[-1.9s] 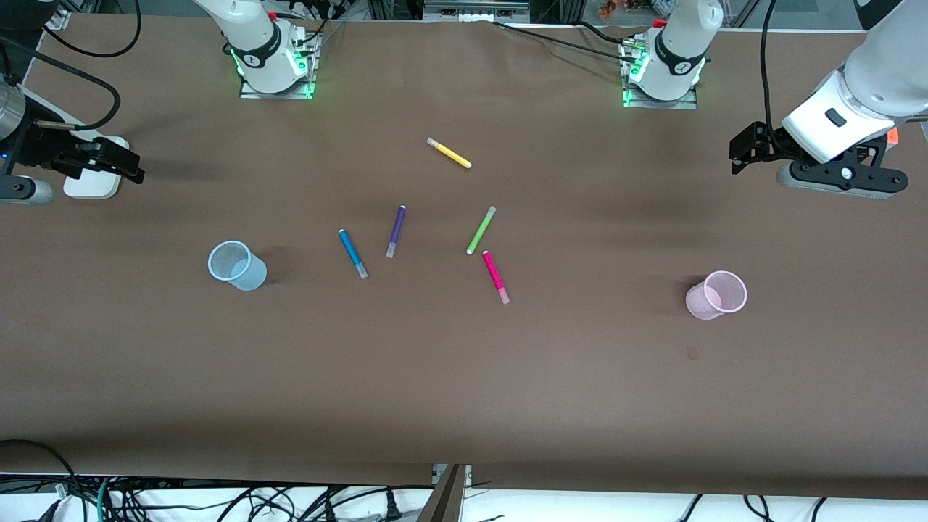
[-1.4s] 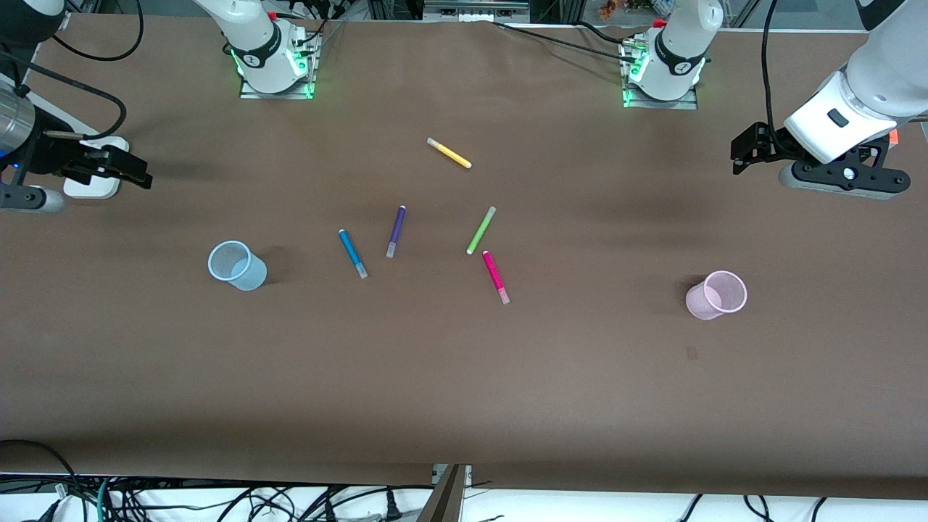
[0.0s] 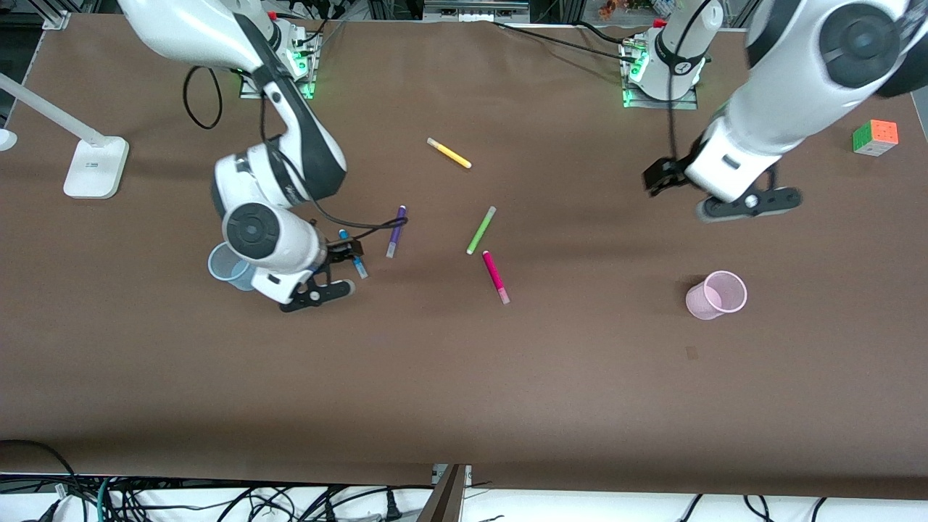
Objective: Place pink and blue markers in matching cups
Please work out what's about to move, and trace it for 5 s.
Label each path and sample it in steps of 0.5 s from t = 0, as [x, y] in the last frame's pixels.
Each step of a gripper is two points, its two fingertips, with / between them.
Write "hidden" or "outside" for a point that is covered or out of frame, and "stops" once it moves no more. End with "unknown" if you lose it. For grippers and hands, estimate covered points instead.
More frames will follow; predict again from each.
blue marker: [352, 252] hidden hidden hidden hidden hidden hidden [247, 269] [230, 266] stops
pink marker: [496, 277] [496, 277] [496, 277] [496, 277] [496, 277] hidden hidden hidden hidden hidden [589, 264]
robot's left gripper: [655, 189]/[708, 183] [567, 240]/[611, 228] [527, 261]/[566, 245] [505, 278]/[541, 260] [493, 292]/[528, 277] [484, 288]/[519, 276] [485, 288]/[519, 276] [485, 287]/[506, 280] [488, 285]/[497, 282] [495, 287]/[502, 284] [556, 283]/[564, 281]
robot's right gripper: [307, 268]/[348, 256] [333, 279]/[371, 267] [337, 278]/[373, 264] [345, 276]/[366, 267] [352, 274]/[358, 271] [318, 288]/[324, 284] [281, 280]/[286, 273] [259, 275]/[261, 268] [247, 272]/[248, 264] [250, 264]/[250, 257] [249, 260]/[249, 253]

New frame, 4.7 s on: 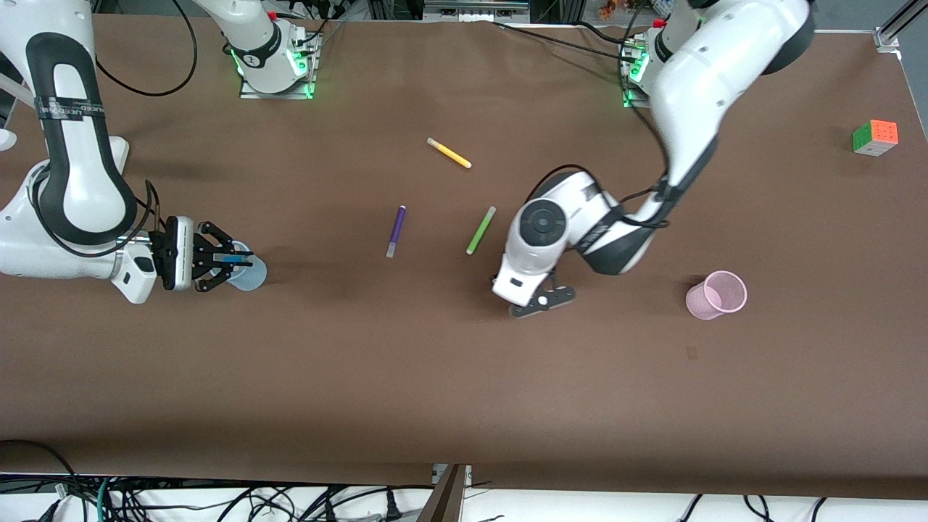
pink marker: hidden [589, 264] hidden hidden hidden [725, 283] [725, 288] [725, 291] [723, 293] [716, 296] [715, 296]
robot's left gripper: [515, 285]/[522, 283] [595, 282]/[604, 281] [673, 283]/[682, 285] [709, 288]/[717, 294] [719, 291]/[725, 298] [709, 284]/[713, 292] [711, 290]/[714, 298] [710, 292]/[713, 300] [714, 294]/[717, 302] [716, 282]/[728, 313] [729, 278]/[754, 318]
robot's right gripper: [250, 263]/[250, 255] [247, 268]/[248, 247] [219, 275]/[233, 234] [198, 262]/[234, 235] [176, 236]/[222, 222] [157, 221]/[206, 212] [143, 218]/[195, 210] [82, 185]/[143, 181] [84, 175]/[142, 171] stops

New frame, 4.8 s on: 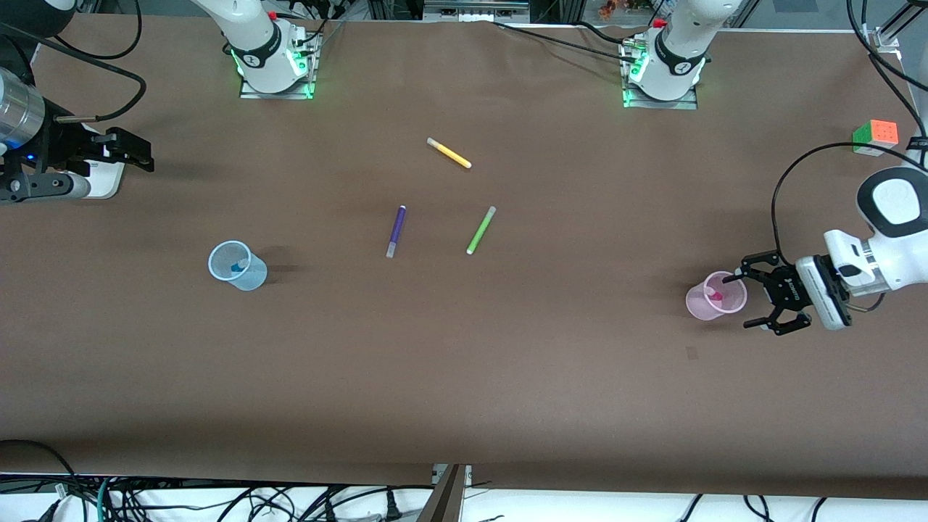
robot's left gripper: [725, 283]/[745, 324] [737, 250]/[775, 286] [759, 212]/[813, 231] [728, 182]/[790, 195] [731, 184]/[793, 195] [722, 189]/[783, 200] [708, 183]/[771, 190] [735, 173]/[798, 182] stops

